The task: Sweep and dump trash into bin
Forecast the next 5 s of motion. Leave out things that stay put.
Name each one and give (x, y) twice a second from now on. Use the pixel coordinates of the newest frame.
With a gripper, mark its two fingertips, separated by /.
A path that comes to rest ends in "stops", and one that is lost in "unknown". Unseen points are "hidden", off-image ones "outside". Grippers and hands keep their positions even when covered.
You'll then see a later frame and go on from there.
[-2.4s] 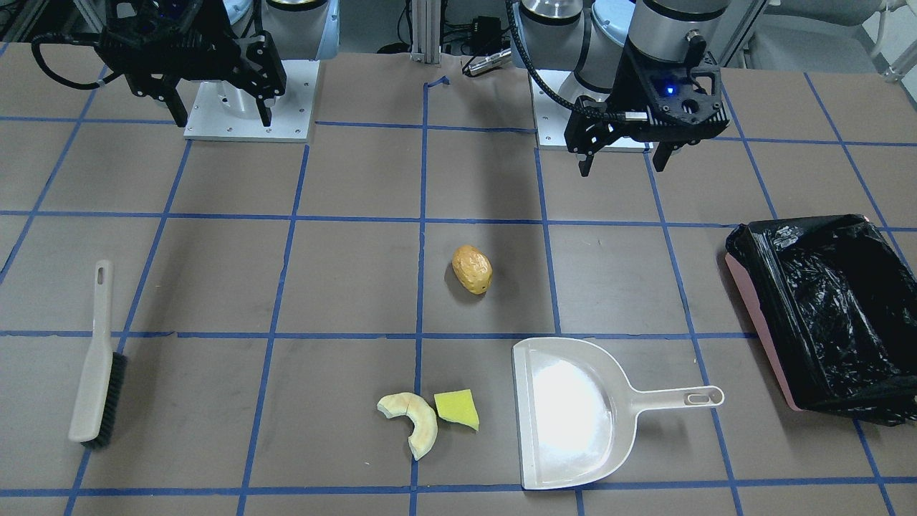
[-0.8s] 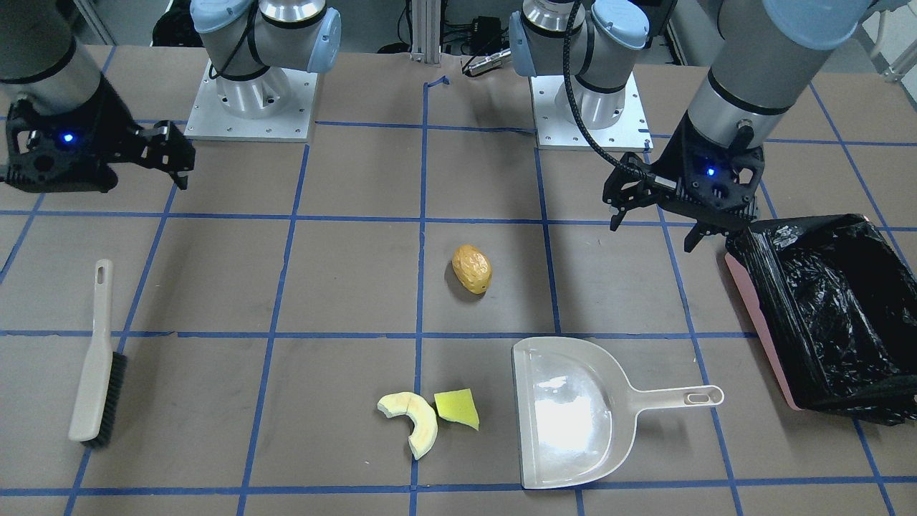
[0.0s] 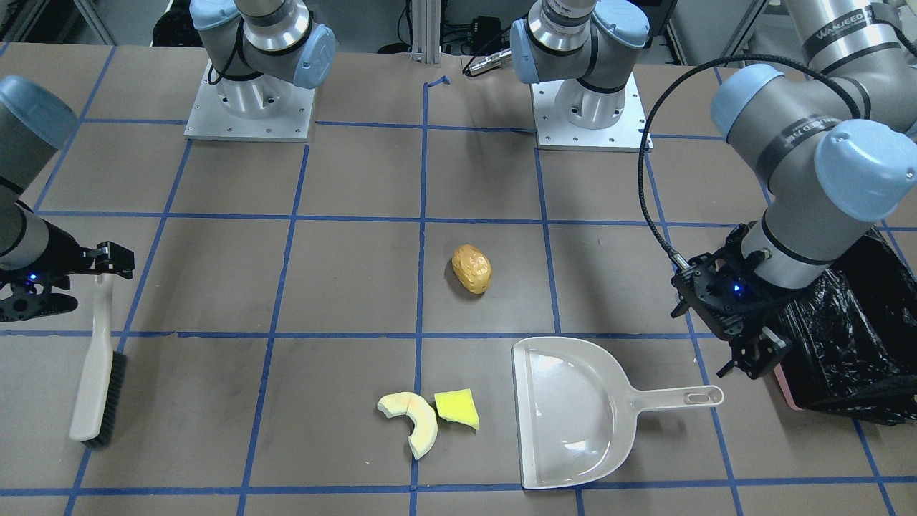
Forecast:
white hand brush: (97, 367) (97, 367) (87, 368) (94, 369) (163, 369) (240, 372) (335, 382) (421, 388) (485, 386) (540, 386) (508, 399)
pale curved fruit slice: (413, 420) (413, 420) (413, 420) (413, 420) (413, 420) (416, 422) (430, 427) (450, 436) (484, 452) (515, 465) (520, 461)
yellow sponge piece: (457, 409) (457, 409) (457, 409) (457, 409) (457, 409) (459, 409) (468, 409) (489, 412) (535, 421) (576, 430) (575, 427)
robot's left gripper: (720, 368)/(676, 316) (719, 416)/(693, 357) (704, 417)/(685, 360) (696, 414)/(679, 359) (678, 420)/(661, 369) (674, 418)/(659, 369) (674, 412)/(661, 372) (667, 399)/(661, 378) stops
robot's right gripper: (128, 274)/(70, 283) (136, 282)/(89, 290) (118, 288)/(101, 290) (120, 280)/(102, 280) (197, 278)/(179, 278) (296, 287)/(279, 284) (377, 298)/(362, 295) (447, 310)/(433, 307) (525, 308)/(510, 307) (558, 286)/(542, 285) (536, 274)/(520, 273)

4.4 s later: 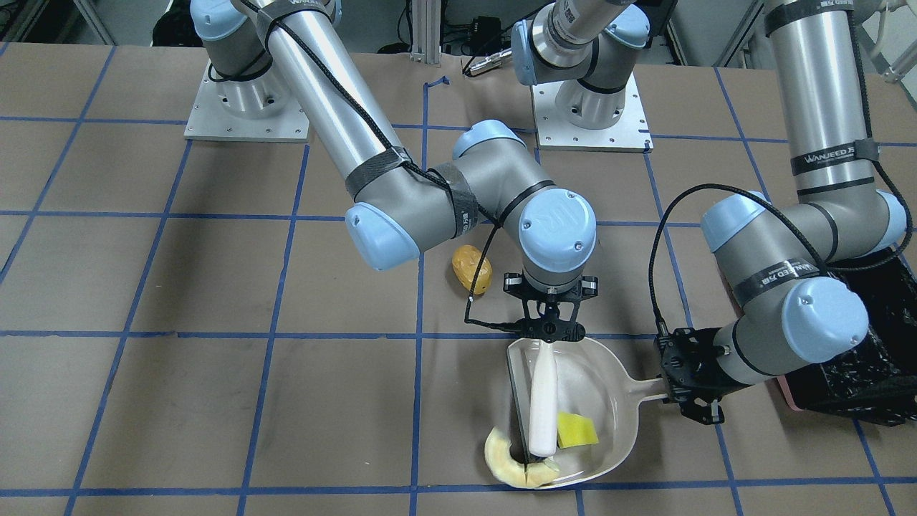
white hand brush: (543, 384) (511, 398) (493, 409) (504, 413) (514, 418) (495, 409) (440, 370) (372, 306) (365, 264) (387, 242) (428, 241)
white dustpan: (583, 407) (583, 407) (582, 407) (580, 405) (577, 403) (576, 397) (579, 371) (587, 323) (583, 301) (575, 290) (570, 286)
pale curved fruit slice: (514, 466) (520, 462) (526, 457) (535, 450) (545, 444) (549, 418) (554, 374) (563, 329) (557, 306) (550, 295) (545, 292)
yellow sponge piece: (576, 430) (575, 427) (575, 424) (575, 418) (575, 412) (581, 391) (591, 353) (599, 310) (594, 288) (586, 277) (579, 275)
robot's left gripper: (667, 398)/(662, 379) (667, 398)/(661, 379) (667, 398)/(661, 378) (665, 396)/(659, 376) (660, 394)/(654, 374) (658, 389)/(652, 370) (669, 374)/(665, 354) (673, 323)/(669, 305) (658, 292)/(655, 274) (649, 287)/(646, 270) (645, 284)/(642, 267)
robot's right gripper: (558, 290)/(543, 288) (541, 271)/(525, 270) (458, 330)/(441, 332) (462, 361)/(446, 364) (508, 331)/(493, 332) (510, 291)/(494, 292) (439, 292)/(422, 293) (393, 215)/(376, 212) (399, 162)/(384, 158) (425, 158)/(412, 152) (461, 161)/(449, 156)

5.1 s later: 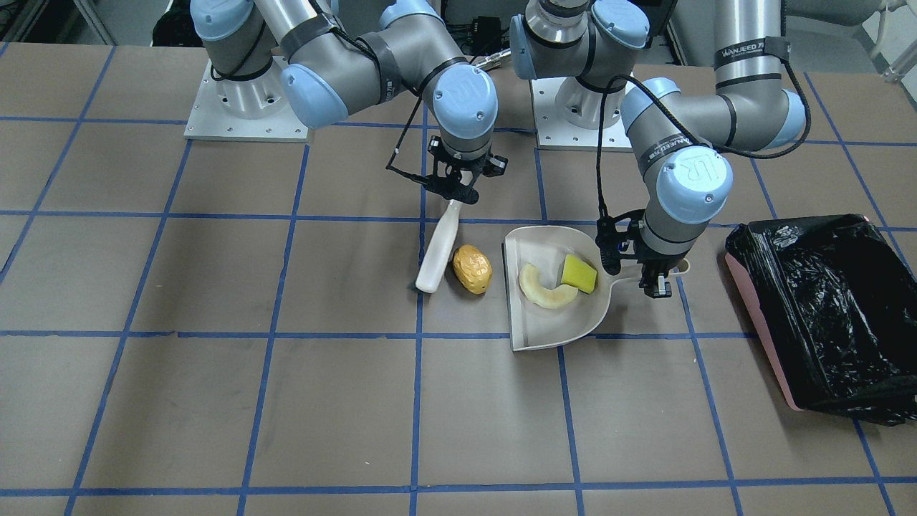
white hand brush: (440, 241) (502, 270) (516, 284) (501, 290) (474, 300) (349, 343) (225, 374) (137, 385) (121, 388) (105, 391) (95, 392)
white dustpan: (569, 285) (569, 285) (573, 289) (579, 296) (594, 302) (681, 301) (780, 287) (862, 265) (879, 259) (896, 254) (904, 252)
brown potato: (471, 269) (530, 302) (560, 320) (571, 327) (593, 334) (700, 333) (817, 316) (903, 290) hidden hidden hidden
pale curved fruit slice: (543, 291) (564, 293) (574, 296) (579, 299) (592, 302) (678, 301) (777, 285) (851, 267) (836, 281) (822, 295) (811, 305)
yellow sponge piece: (577, 274) (575, 275) (578, 278) (585, 283) (599, 287) (682, 279) (777, 259) (846, 239) (826, 251) (806, 262) (791, 271)
robot's left gripper: (644, 284)/(641, 267) (644, 285)/(641, 268) (650, 287)/(646, 270) (656, 291)/(652, 274) (669, 296)/(663, 280) (735, 292)/(725, 275) (854, 242)/(838, 227) outside outside outside outside
robot's right gripper: (474, 170)/(461, 166) (526, 204)/(513, 202) (548, 207)/(534, 206) (517, 209)/(503, 209) (478, 224)/(464, 223) (377, 254)/(360, 251) (262, 277)/(244, 276) (164, 301)/(147, 300) (135, 310)/(117, 310) (129, 307)/(112, 306) (127, 307)/(110, 307)

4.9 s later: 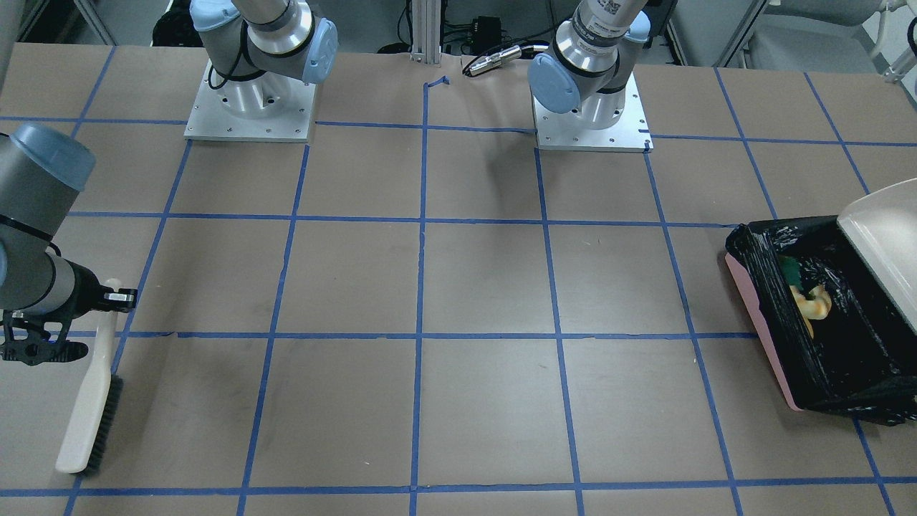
white dustpan: (908, 249) (891, 259) (874, 269) (824, 291) (764, 317) (716, 342) (677, 368) (663, 387) (654, 405) (647, 417) (642, 426)
robot's left gripper: outside outside outside outside (856, 311)/(842, 292) (808, 346)/(796, 326) (766, 366)/(755, 346) (744, 383)/(734, 362) (743, 403)/(733, 382) (737, 418)/(728, 397) (732, 429)/(724, 408)
robot's right gripper: (127, 307)/(110, 306) (135, 309)/(103, 307) (140, 309)/(91, 307) (128, 297)/(61, 293) (177, 264)/(103, 258) (231, 236)/(157, 227) (284, 214)/(212, 204) (321, 215)/(250, 202) (330, 205)/(258, 201) (290, 201)/(215, 204) (277, 201)/(202, 203)

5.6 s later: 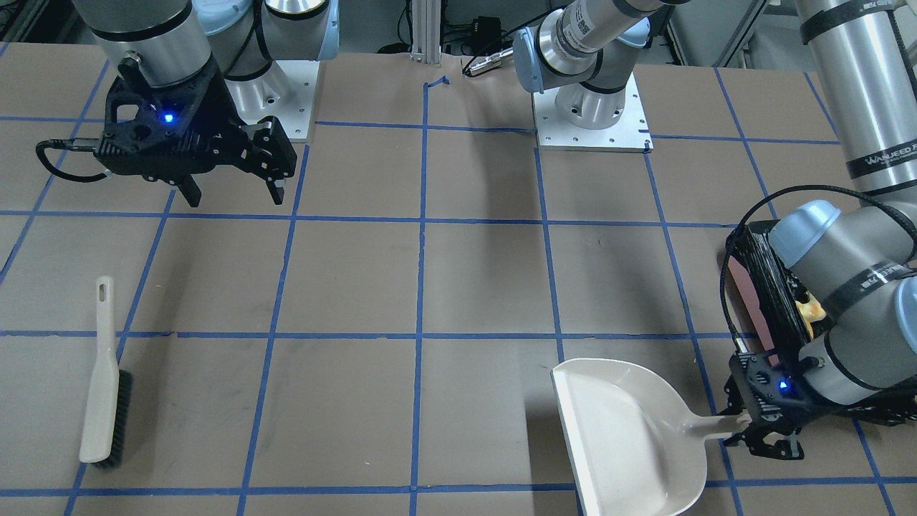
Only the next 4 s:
white dustpan: (636, 436) (620, 435) (603, 433) (586, 430) (576, 427) stops
robot's left gripper: (723, 445)/(714, 423) (704, 442)/(698, 420) (692, 439)/(686, 418) (668, 425)/(663, 404) (655, 422)/(647, 381) (661, 396)/(647, 347) (675, 328)/(643, 281) (693, 269)/(635, 229) (702, 223)/(634, 200)

